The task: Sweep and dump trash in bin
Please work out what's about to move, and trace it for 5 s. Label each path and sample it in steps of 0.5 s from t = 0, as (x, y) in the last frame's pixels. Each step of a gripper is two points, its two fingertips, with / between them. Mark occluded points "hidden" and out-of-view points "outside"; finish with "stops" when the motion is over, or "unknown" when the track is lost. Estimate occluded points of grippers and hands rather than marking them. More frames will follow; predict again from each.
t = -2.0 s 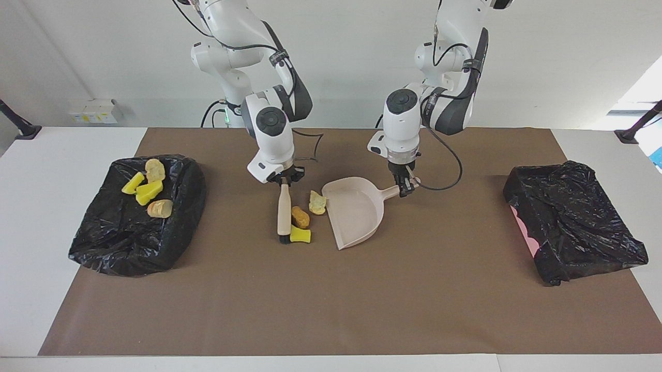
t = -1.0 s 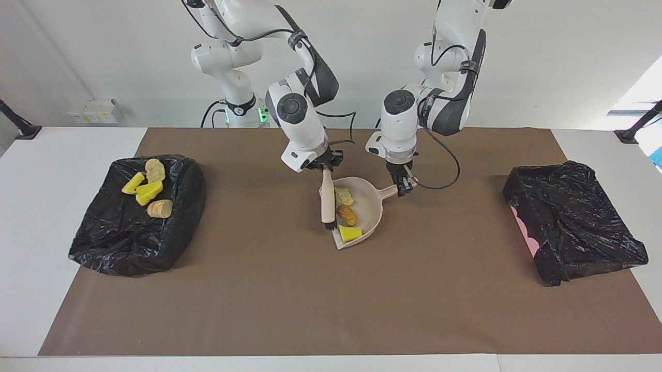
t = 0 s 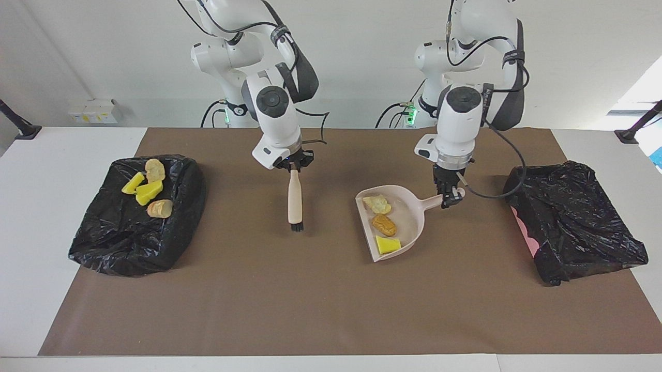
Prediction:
beige hand brush: (295, 197) (338, 171) (354, 165) stops
pale pink dustpan: (394, 219) (471, 204) (534, 198) (587, 191) (623, 192) (636, 180) (639, 168) (618, 174) (545, 199) (479, 223) (420, 241)
yellow sponge piece: (388, 245) (465, 228) (539, 222) (594, 214) (622, 217) (632, 207) (621, 206) (603, 216) stops
orange-brown nugget: (384, 224) (459, 208) (525, 203) (577, 195) (599, 201) (561, 192) (561, 192) (561, 192) hidden (561, 192) (561, 192)
pale yellow food scrap: (378, 205) (449, 188) (508, 183) (555, 177) (579, 184) (572, 184) (573, 186) (573, 186) hidden (573, 186) (573, 186)
robot's left gripper: (444, 199)/(448, 207) (519, 188)/(525, 196) (579, 174)/(588, 181) (640, 158)/(651, 165) outside outside outside outside (588, 149)/(600, 156) (489, 171)/(501, 175) (406, 190)/(418, 191)
robot's right gripper: (293, 170)/(300, 169) (332, 149)/(339, 149) (347, 150)/(354, 150) (336, 149)/(362, 149) (296, 151)/(326, 150) (241, 162)/(275, 158) (181, 165)/(217, 161) (150, 150)/(187, 150) (149, 144)/(186, 146) stops

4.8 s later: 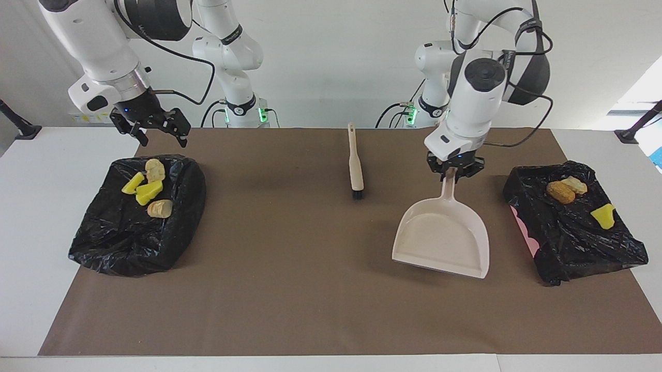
pale pink dustpan: (443, 233) (393, 251) (371, 261) (364, 265) stops
robot's left gripper: (443, 180)/(454, 181) (380, 201)/(391, 201) (361, 212)/(372, 212) (359, 219)/(369, 219) (351, 217)/(379, 218) (387, 205)/(420, 205) (461, 159)/(498, 163) (510, 121)/(550, 125) (514, 114)/(555, 118) (511, 110)/(550, 113) (512, 109)/(550, 110)

